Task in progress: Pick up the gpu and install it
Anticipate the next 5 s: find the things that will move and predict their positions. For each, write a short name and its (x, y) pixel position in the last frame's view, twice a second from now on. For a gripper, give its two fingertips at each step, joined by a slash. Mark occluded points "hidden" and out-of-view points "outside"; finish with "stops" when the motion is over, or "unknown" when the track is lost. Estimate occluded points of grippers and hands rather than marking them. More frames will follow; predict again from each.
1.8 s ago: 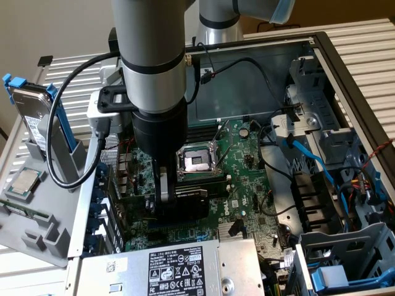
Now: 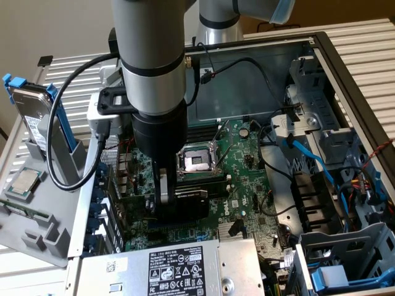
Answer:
black two-finger gripper: (168, 214)/(168, 208) (168, 216)/(168, 204) (167, 218)/(167, 201) (167, 220)/(167, 197) (167, 218)/(167, 193) (166, 214)/(166, 188) (165, 209)/(165, 183) (165, 204)/(165, 178) (165, 202)/(165, 176) stops

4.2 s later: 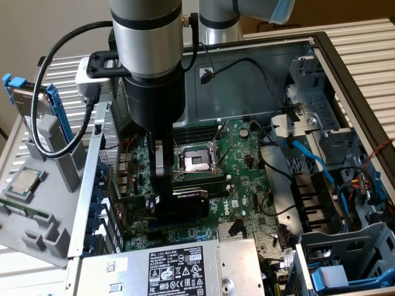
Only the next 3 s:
black two-finger gripper: (165, 202)/(165, 176) (165, 202)/(165, 176) (165, 198)/(165, 181) (165, 191)/(165, 187) stops

